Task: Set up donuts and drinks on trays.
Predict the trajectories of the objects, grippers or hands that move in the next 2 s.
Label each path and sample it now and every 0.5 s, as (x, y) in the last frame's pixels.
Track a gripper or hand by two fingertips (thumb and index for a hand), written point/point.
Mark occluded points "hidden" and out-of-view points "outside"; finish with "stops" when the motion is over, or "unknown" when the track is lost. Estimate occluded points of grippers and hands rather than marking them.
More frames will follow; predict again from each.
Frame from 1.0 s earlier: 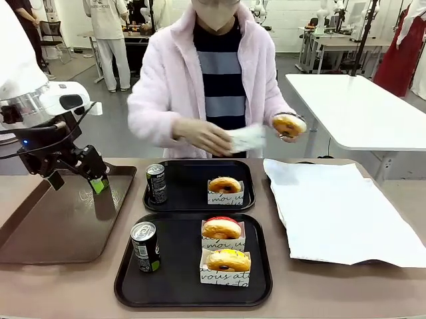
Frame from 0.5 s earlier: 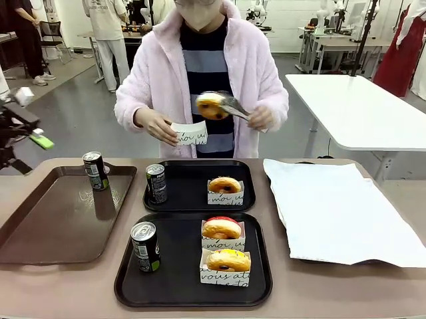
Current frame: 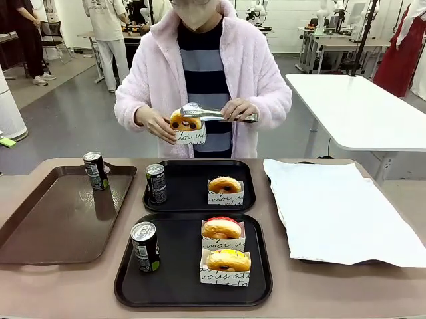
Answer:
white-iced donut: (186, 122) (202, 140) (222, 162) (227, 166) (227, 166)
printed paper holder: (188, 134) (201, 151) (221, 170) (226, 173) (226, 173)
metal tongs: (217, 114) (256, 113) (277, 117) (266, 121) (253, 122)
hand on the left: (171, 122)/(176, 134) (187, 140)/(190, 149) (207, 160)/(211, 169) (176, 147)/(175, 153) (152, 140)/(150, 147)
hand on the right: (225, 110)/(224, 118) (255, 117)/(260, 126) (269, 123)/(278, 127) (259, 127)/(267, 129) (247, 127)/(254, 130)
robot's left gripper: (14, 147)/(1, 176) outside outside stops

